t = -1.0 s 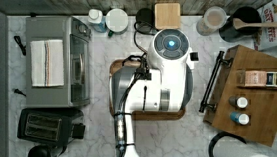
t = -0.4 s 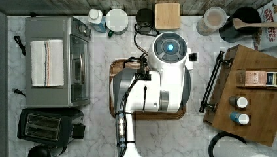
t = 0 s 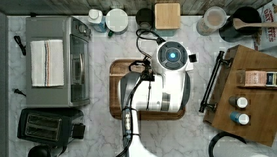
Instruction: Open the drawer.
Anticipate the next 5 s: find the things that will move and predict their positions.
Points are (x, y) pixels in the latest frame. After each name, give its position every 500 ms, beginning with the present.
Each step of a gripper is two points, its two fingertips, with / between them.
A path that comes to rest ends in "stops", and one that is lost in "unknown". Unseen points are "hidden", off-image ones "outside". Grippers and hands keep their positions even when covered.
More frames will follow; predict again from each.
gripper: (168, 77)/(151, 65) (187, 79)/(169, 70) (214, 82)/(198, 71) (227, 82)/(210, 72) (223, 77)/(205, 69) (220, 76)/(201, 69) (219, 78)/(200, 72) (217, 77)/(199, 71) (219, 84)/(202, 77) (216, 86)/(199, 79) (213, 85)/(197, 78)

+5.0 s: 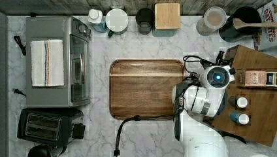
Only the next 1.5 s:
wooden drawer with black handle: (244, 93) (239, 92) (229, 88) (216, 84)
gripper: (213, 85)/(197, 78) (209, 84)/(193, 76) (199, 80)/(183, 73) (182, 75)/(166, 68)

